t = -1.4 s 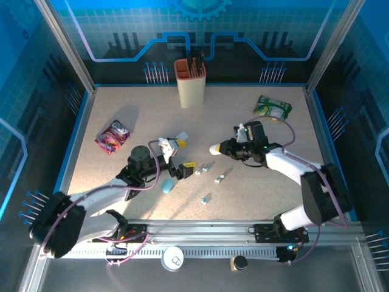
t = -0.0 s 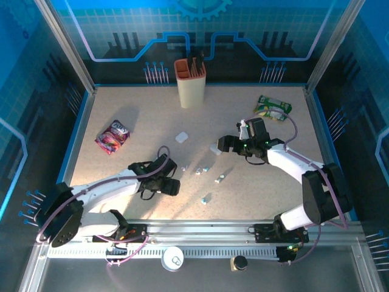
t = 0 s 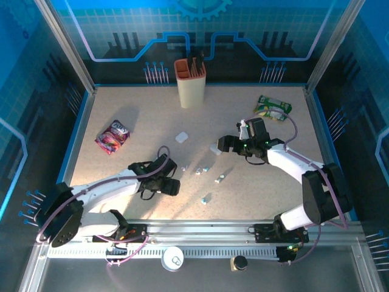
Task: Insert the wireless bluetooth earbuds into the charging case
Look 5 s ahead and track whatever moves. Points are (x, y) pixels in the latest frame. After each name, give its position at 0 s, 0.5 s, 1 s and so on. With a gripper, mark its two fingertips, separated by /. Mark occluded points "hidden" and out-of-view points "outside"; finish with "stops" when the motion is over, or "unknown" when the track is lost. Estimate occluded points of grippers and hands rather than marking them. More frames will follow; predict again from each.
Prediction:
blue charging case: hidden hidden (188, 172) (191, 172) (195, 172) (198, 172) (202, 164) (205, 154) (206, 153) (206, 155) (207, 158)
robot's left gripper: (158, 184)/(175, 188) (165, 188)/(173, 190) (176, 177)/(183, 181) (193, 171)/(197, 179) (199, 169)/(202, 177) (199, 168)/(202, 179) (197, 158)/(206, 179) (199, 147)/(208, 167) (206, 149)/(210, 165) (206, 151)/(209, 161) (207, 154)/(209, 163)
robot's right gripper: (220, 145)/(235, 148) (221, 145)/(236, 148) (219, 149)/(233, 151) (207, 164)/(217, 164) (203, 171)/(209, 171) (204, 172)/(206, 172) (211, 160)/(212, 160) (211, 154)/(212, 156) (211, 154)/(211, 156) (211, 155)/(211, 157) (214, 153)/(215, 159)

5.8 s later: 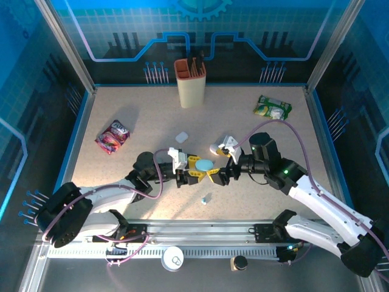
blue charging case: (204, 165) (203, 166) (202, 166) (196, 161) (188, 155) (179, 149) (174, 145) stops
blue earbud: (204, 201) (204, 201) (204, 201) (204, 201) (204, 201) (204, 201) (204, 200) (204, 200) (205, 199) (209, 192) (220, 176)
robot's left gripper: (205, 164)/(206, 173) (205, 166)/(205, 175) (204, 166)/(205, 176) (197, 162)/(199, 170) (195, 162)/(197, 171) (184, 154)/(188, 162) (174, 146)/(179, 152) stops
robot's right gripper: (209, 172)/(217, 153) (212, 160)/(223, 144) (212, 159)/(223, 145) (225, 149)/(235, 147) (211, 171)/(218, 173) (200, 181)/(208, 182) (199, 196)/(206, 196) (199, 199)/(205, 198) (200, 199)/(204, 199) (205, 192)/(208, 191) (226, 165)/(229, 165)

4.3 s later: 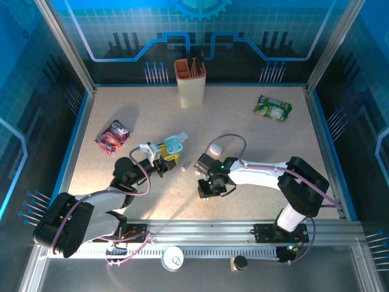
blue charging case: (173, 145) (173, 146) (174, 146) (171, 144) (166, 141) (165, 140) (165, 140) (172, 142) (187, 142) (202, 143) (208, 147)
blue earbud: (205, 198) (215, 182) (226, 166) (230, 160) hidden (230, 160) (230, 160) hidden hidden hidden hidden
robot's left gripper: (174, 147)/(179, 153) (174, 147)/(179, 154) (174, 147)/(179, 154) (174, 147)/(179, 154) (165, 142)/(171, 148) (165, 142)/(171, 148) (165, 142)/(171, 148) (168, 144)/(173, 150) (188, 144)/(192, 151) (204, 145)/(207, 152) (208, 148)/(212, 156)
robot's right gripper: (203, 195)/(207, 195) (215, 177)/(219, 176) (228, 158)/(231, 158) (227, 155)/(235, 155) (225, 156)/(233, 153) (227, 159)/(233, 156) (229, 160)/(233, 158) (230, 159)/(233, 158) (232, 152)/(235, 152) (222, 150)/(225, 151) (208, 148)/(211, 148)

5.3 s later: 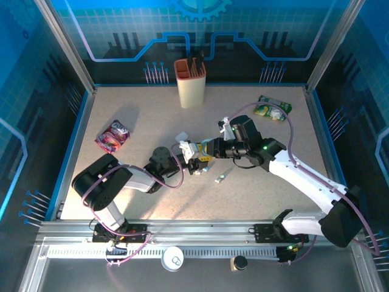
blue charging case: (208, 147) (208, 147) (207, 146) (195, 143) (186, 141) (186, 142) (186, 142) (187, 144) (189, 151) (191, 159) (192, 159)
blue earbud: hidden hidden (203, 148) (193, 147) (184, 146) (184, 146) (184, 146) (185, 148) (186, 154) (188, 161) (189, 162)
blue earbud: (205, 169) (205, 169) (205, 169) (205, 169) (205, 169) hidden hidden hidden hidden (203, 156) (201, 158)
robot's left gripper: (209, 148)/(212, 156) (209, 148)/(213, 156) (209, 147)/(212, 154) (189, 144)/(194, 151) (186, 143)/(191, 150) (186, 144)/(191, 151) (187, 144)/(191, 151) (187, 146)/(191, 152) (189, 151)/(193, 159) (191, 160)/(194, 167) (192, 162)/(194, 170)
robot's right gripper: (206, 149)/(209, 149) (205, 149)/(208, 149) (207, 147)/(215, 147) (218, 156)/(226, 157) (204, 167)/(210, 169) (203, 169)/(208, 171) (204, 168)/(208, 170) (205, 168)/(208, 169) (212, 157)/(215, 156) (207, 156)/(209, 153) (200, 160)/(203, 157)

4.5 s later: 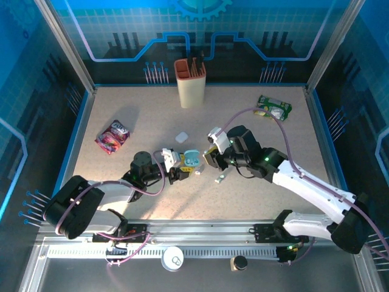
blue charging case: (191, 159) (192, 159) (192, 160) (192, 160) (192, 160) (193, 160) (194, 154) (197, 153) (200, 152) (214, 154) (228, 159)
blue earbud: (203, 156) (200, 158) (198, 161) (195, 163) (195, 163) (196, 162) hidden hidden hidden hidden hidden
robot's left gripper: (191, 160)/(194, 167) (192, 162)/(194, 170) (192, 162)/(194, 170) (192, 161)/(195, 169) (193, 161)/(195, 169) (193, 162)/(195, 169) (195, 154)/(197, 161) (198, 151)/(200, 158) (197, 151)/(200, 160) (193, 150)/(199, 172) (191, 159)/(196, 179)
robot's right gripper: (206, 156)/(209, 153) (200, 160)/(203, 157) (199, 163)/(201, 160) (198, 162)/(203, 157) (198, 153)/(203, 149) (196, 152)/(198, 150) (201, 151)/(210, 149) (197, 155)/(203, 158) (200, 156)/(202, 157) (221, 156)/(223, 157) (228, 161)/(232, 164)

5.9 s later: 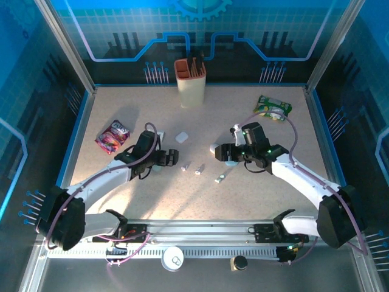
pale green charging case: (157, 165) hidden hidden (193, 151) (196, 154) (198, 157) (200, 156) (205, 151) (209, 146) (209, 144) (210, 142)
robot's left gripper: (154, 152)/(174, 154) (149, 169)/(163, 168) (154, 167)/(162, 167) (176, 149)/(182, 152) (196, 155)/(199, 161) (198, 156)/(200, 163) (198, 156)/(201, 164) (197, 143)/(206, 163) (201, 140)/(208, 158) (207, 137)/(212, 153) (209, 138)/(213, 151)
robot's right gripper: (217, 153)/(229, 152) (214, 155)/(226, 153) (213, 154)/(226, 152) (210, 148)/(222, 147) (204, 149)/(213, 149) (202, 155)/(207, 155) (203, 155)/(207, 155) (212, 148)/(214, 149) (215, 143)/(216, 144) (216, 141)/(216, 143) (218, 140)/(217, 142)

